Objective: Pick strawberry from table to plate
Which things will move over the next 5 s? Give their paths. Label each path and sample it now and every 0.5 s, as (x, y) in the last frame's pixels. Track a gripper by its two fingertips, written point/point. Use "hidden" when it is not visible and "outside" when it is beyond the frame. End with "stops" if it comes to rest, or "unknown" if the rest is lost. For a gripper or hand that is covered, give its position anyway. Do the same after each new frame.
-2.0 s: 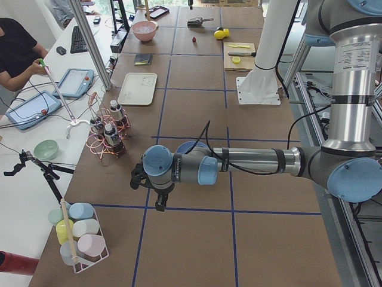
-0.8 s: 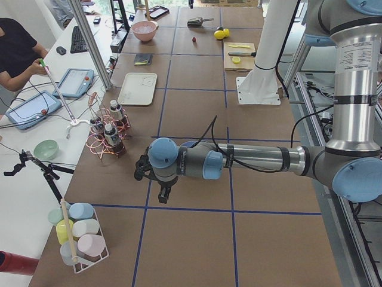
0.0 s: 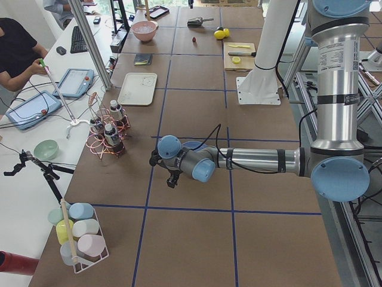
blue plate: (193, 154) (193, 154) (193, 154) (192, 145) (189, 127) (187, 110) (188, 95) (193, 86) stops
robot's left gripper: (176, 184)/(184, 167) (183, 180)/(189, 164) (185, 181)/(191, 167) (187, 179)/(191, 170) (188, 172)/(188, 170) (180, 139)/(181, 138) (189, 104)/(189, 104) (195, 97)/(195, 96) (197, 97)/(197, 97) (197, 99)/(196, 95) (191, 97)/(190, 85)
robot's right gripper: (191, 10)/(189, 6) (191, 10)/(189, 6) (191, 10)/(189, 6) (191, 10)/(189, 6) (191, 10)/(189, 6) (191, 10)/(189, 6) (192, 10)/(189, 6) (193, 11)/(190, 7) (193, 11)/(190, 8) (194, 12)/(191, 9) (193, 23)/(192, 20)

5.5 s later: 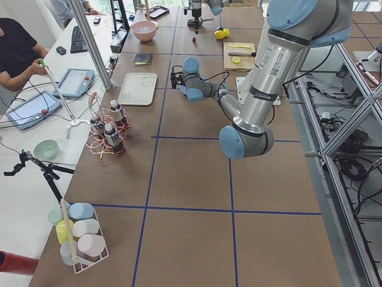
red strawberry: (194, 40) (194, 40) (194, 40) (193, 39) (192, 38) (193, 50) hidden hidden hidden hidden hidden
robot's left gripper: (189, 97)/(188, 84) (189, 98)/(187, 85) (189, 98)/(187, 86) (189, 98)/(187, 85) (189, 98)/(187, 85) (189, 97)/(187, 84) (185, 101)/(184, 88) (183, 107)/(184, 93) stops
robot's right gripper: (196, 34)/(196, 31) (196, 40)/(196, 36) (194, 42)/(194, 38) (194, 42)/(194, 40) (193, 41)/(193, 40) (192, 50)/(192, 49) (196, 72)/(197, 71) (195, 86)/(196, 84) stops

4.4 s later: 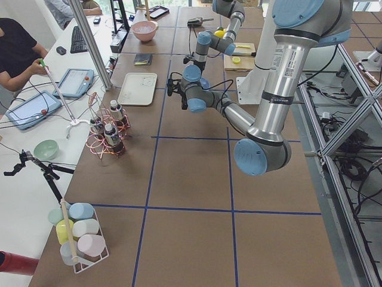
robot's left gripper: (183, 108)/(184, 94) (183, 108)/(184, 94) (183, 108)/(184, 94) (182, 112)/(184, 99) (174, 139)/(180, 125) (162, 177)/(173, 163) (172, 192)/(180, 173) (180, 200)/(185, 180) (181, 201)/(187, 181) (183, 205)/(188, 184) (178, 204)/(184, 183)
robot's right gripper: (194, 88)/(195, 86) (194, 88)/(195, 86) (193, 88)/(196, 85) (192, 75)/(196, 71) (188, 44)/(190, 40) (187, 16)/(186, 13) (190, 5)/(189, 0) (192, 3)/outside (193, 5)/(191, 0) (193, 6)/(192, 2) (194, 7)/(192, 3)

